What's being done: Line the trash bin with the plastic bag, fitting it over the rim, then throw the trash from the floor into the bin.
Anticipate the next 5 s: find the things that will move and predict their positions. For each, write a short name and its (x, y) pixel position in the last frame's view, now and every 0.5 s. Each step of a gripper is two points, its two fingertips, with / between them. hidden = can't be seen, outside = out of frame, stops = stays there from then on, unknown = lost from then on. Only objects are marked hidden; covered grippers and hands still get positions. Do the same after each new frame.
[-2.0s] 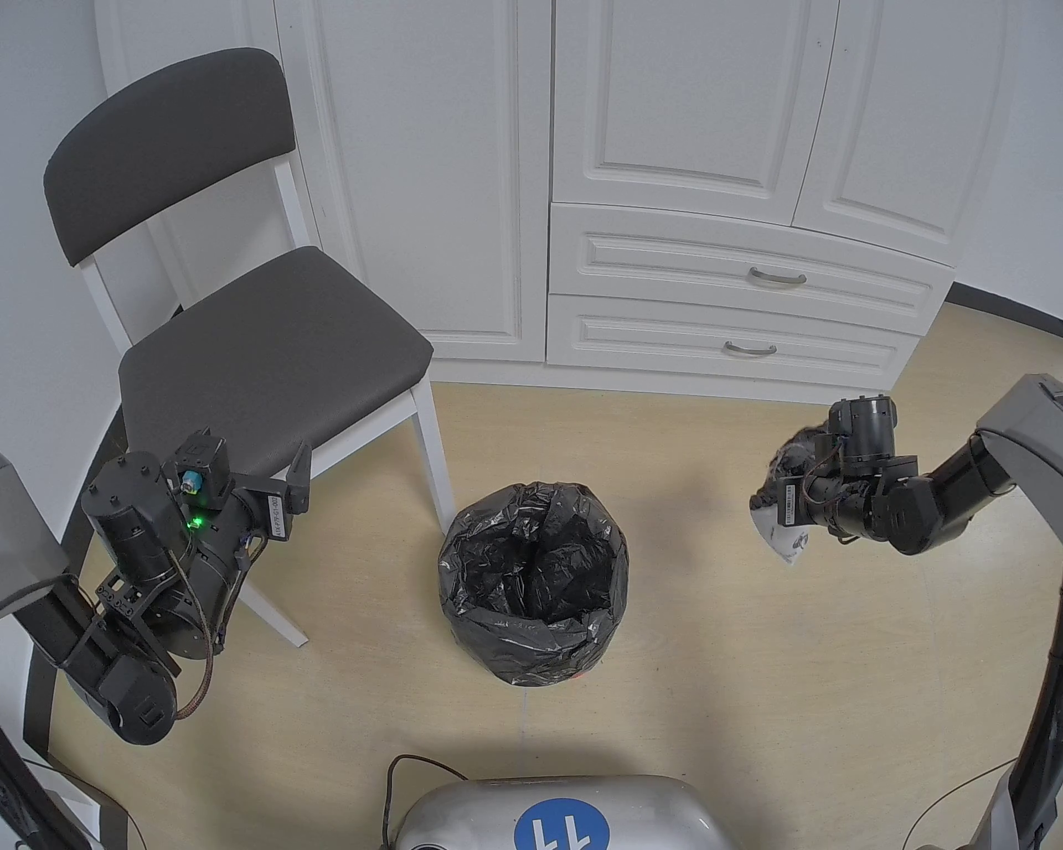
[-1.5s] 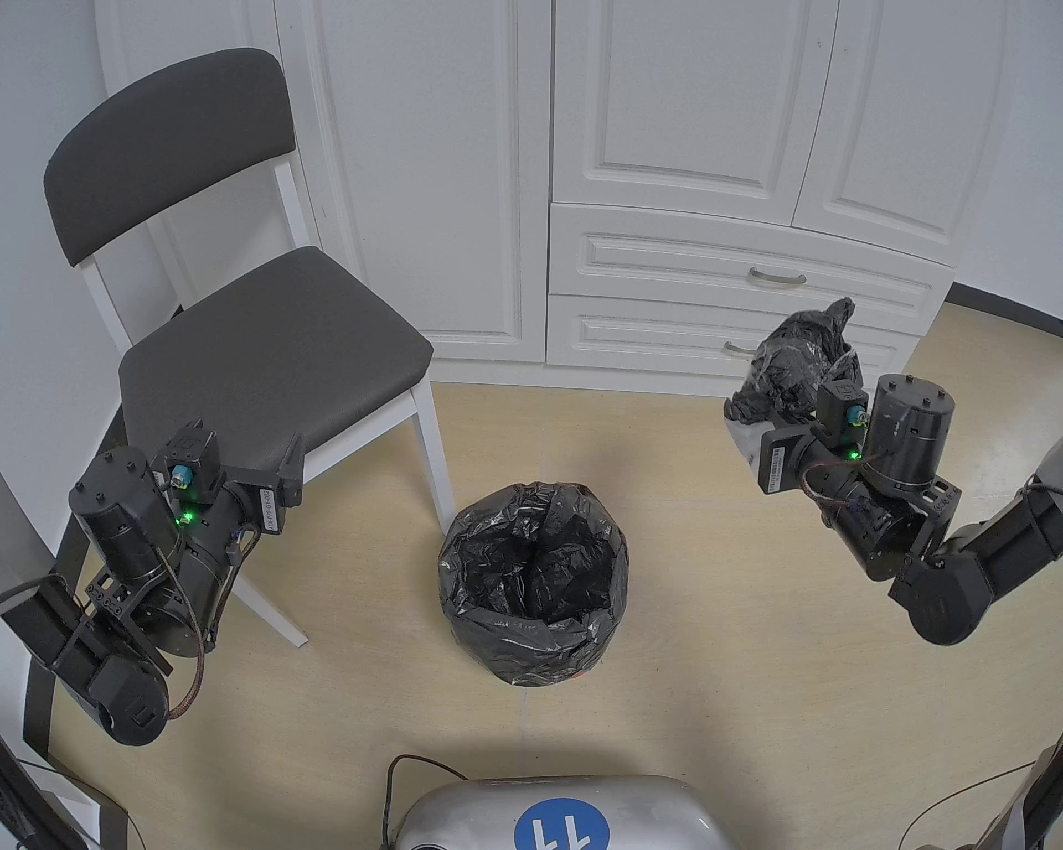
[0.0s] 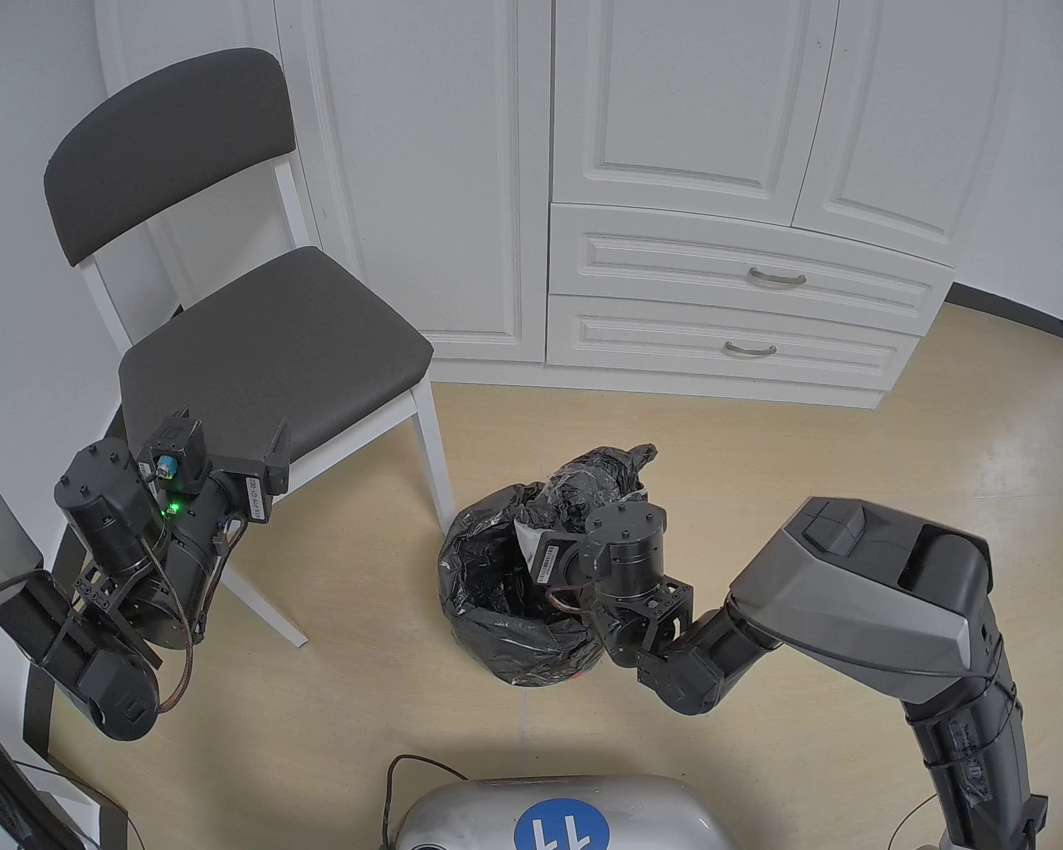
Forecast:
crumpled black and white plastic trash: (581, 506) (563, 530) (555, 578) (549, 560) (537, 565) (521, 585) (514, 593) stops
robot's left gripper: (186, 414)/(282, 424) (186, 413)/(282, 424) (185, 413)/(281, 423) (185, 412)/(281, 423) (185, 411)/(281, 422) (185, 411)/(281, 422) (185, 411)/(281, 422) (183, 409)/(279, 419) (182, 411)/(279, 422) (178, 451)/(272, 458) (150, 509)/(230, 502)
robot's right gripper: (562, 521)/(567, 521) (545, 546)/(550, 547) (536, 604)/(542, 604) (530, 570)/(535, 570) (529, 582)/(535, 582) (495, 584)/(572, 578) (505, 562)/(584, 556) (592, 502)/(672, 496) (638, 537)/(711, 528) (714, 547)/(789, 534) (841, 509)/(912, 511)

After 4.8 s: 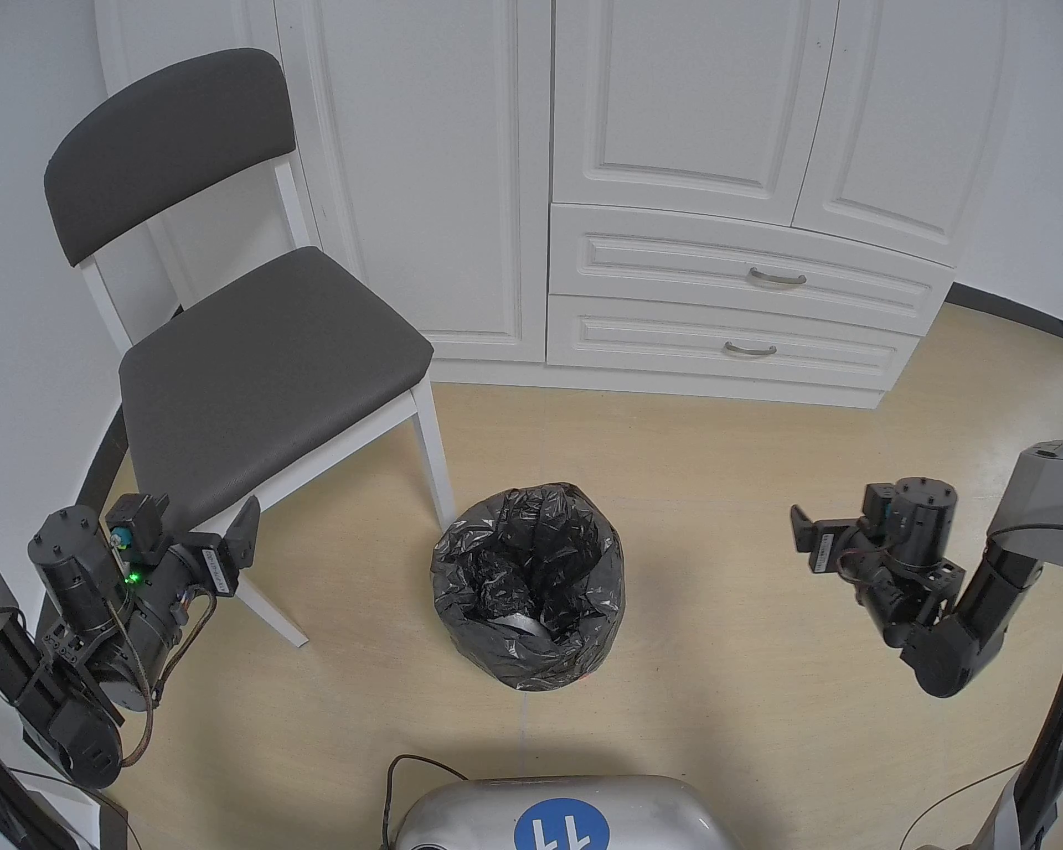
robot's left gripper: (166, 500)/(252, 501) (119, 475)/(201, 468) (66, 441)/(147, 431) (6, 444)/(77, 426) outside/(1, 524) outside outside outside/(1, 662) (16, 700)/(82, 719) (31, 704)/(98, 730) (48, 714)/(123, 751)
robot's right gripper: (798, 511)/(871, 508) (886, 461)/(956, 473) (962, 410)/(1028, 430) outside outside outside outside outside outside outside (1039, 677)/outside

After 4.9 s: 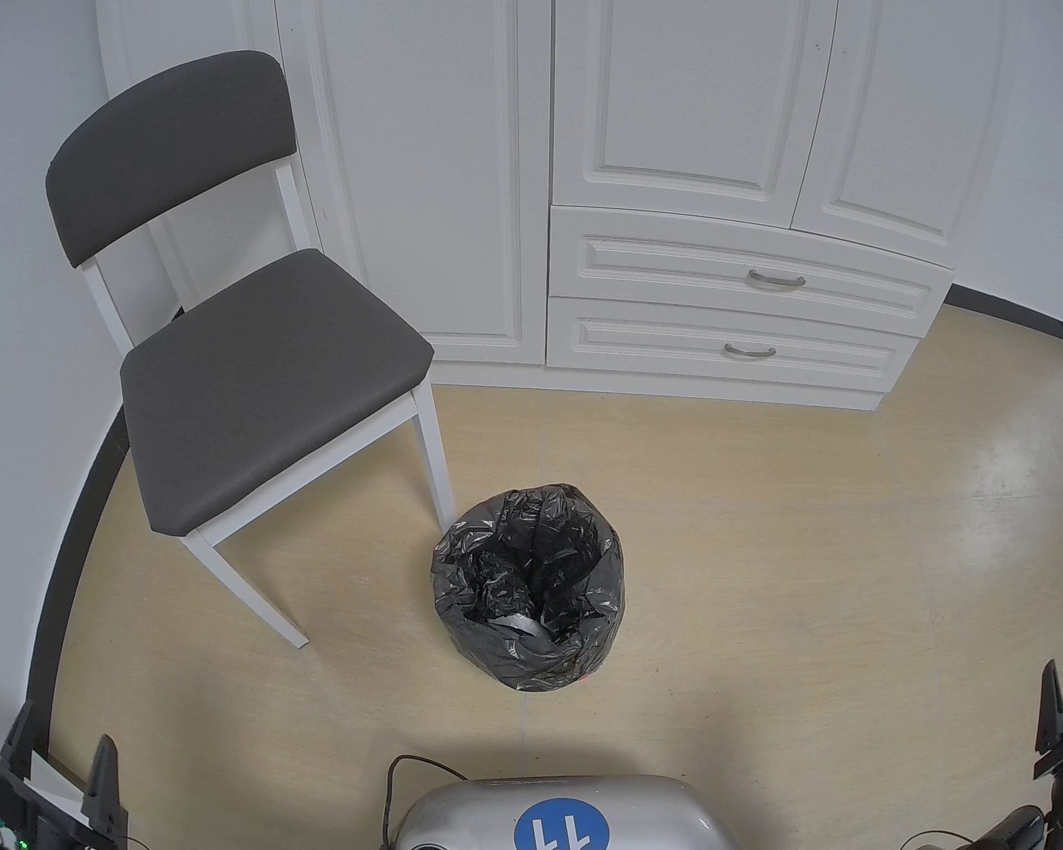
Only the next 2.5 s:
robot's left gripper: (35, 705)/(107, 737) (49, 713)/(126, 754) (49, 713)/(126, 754) (50, 713)/(128, 755) (50, 712)/(130, 757) (48, 713)/(123, 751)
robot's right gripper: (1051, 664)/outside (1013, 699)/outside (1006, 706)/outside (995, 718)/(1051, 681) stops

